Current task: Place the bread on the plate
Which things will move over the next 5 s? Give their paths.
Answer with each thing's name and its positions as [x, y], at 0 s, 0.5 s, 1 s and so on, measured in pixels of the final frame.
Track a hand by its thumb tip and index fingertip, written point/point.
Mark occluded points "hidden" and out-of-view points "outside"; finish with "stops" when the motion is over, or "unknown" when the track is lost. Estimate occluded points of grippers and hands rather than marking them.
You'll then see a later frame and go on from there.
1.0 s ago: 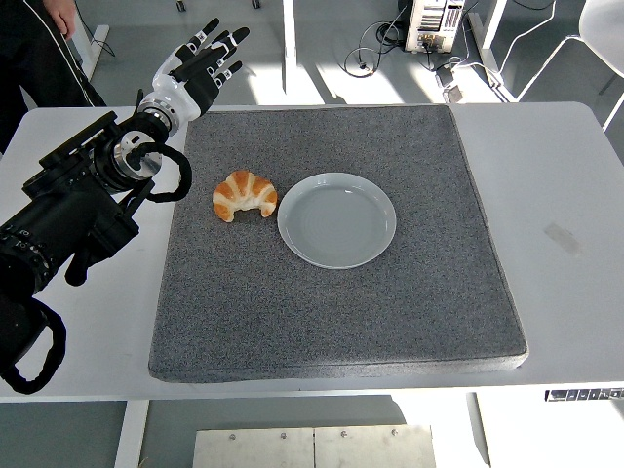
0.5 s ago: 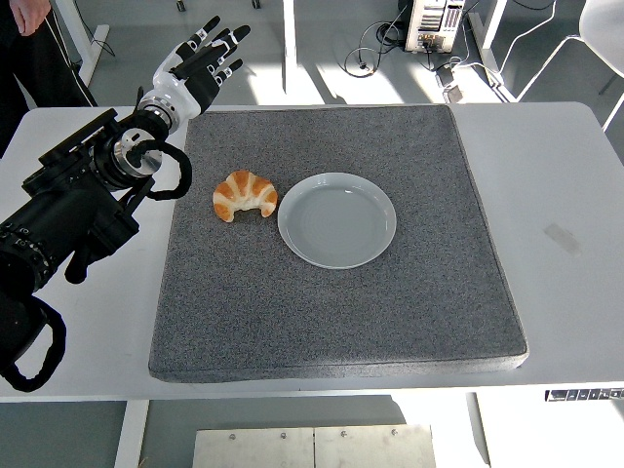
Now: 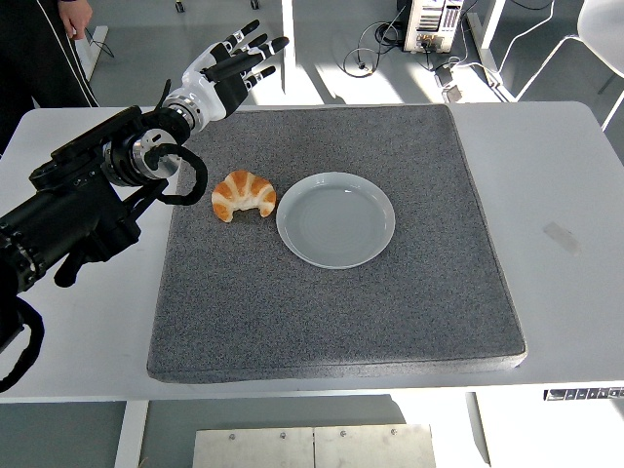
croissant bread: [244, 195] [244, 195] [244, 195] [244, 195] [244, 195] [243, 196] [243, 195] [260, 176] [296, 169] [326, 196] [332, 209]
black and white robot hand: [287, 40]/[257, 22] [285, 137]/[283, 71] [245, 194]/[264, 126] [229, 217]/[251, 151] [235, 221]/[255, 156] [236, 218]/[255, 165] [239, 203]/[255, 171] [258, 179]/[275, 153] [294, 171]/[314, 146] [324, 198]/[345, 174] [330, 211]/[351, 188]
human hand: [72, 36]/[80, 38] [76, 41]/[83, 45] [60, 39]/[68, 43] [55, 38]/[63, 42] stops

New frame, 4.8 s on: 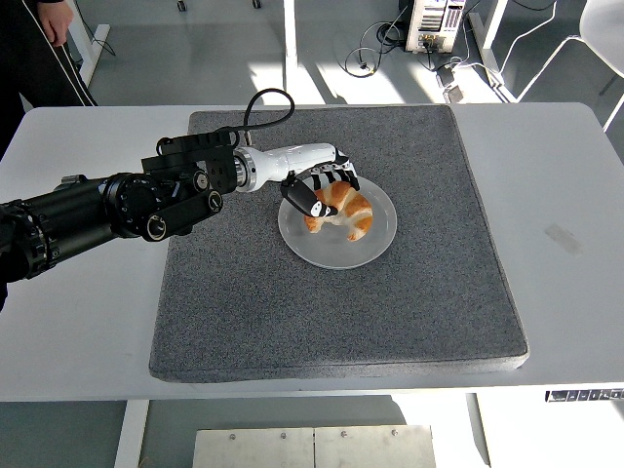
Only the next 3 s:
croissant bread: [338, 210] [325, 208] [318, 203] stops
black and white robot hand: [336, 212]/[358, 188] [323, 211]/[343, 187] [314, 208]/[336, 181] [316, 194]/[339, 141] [332, 130]/[335, 56] [294, 62]/[264, 15] [243, 30]/[217, 25]

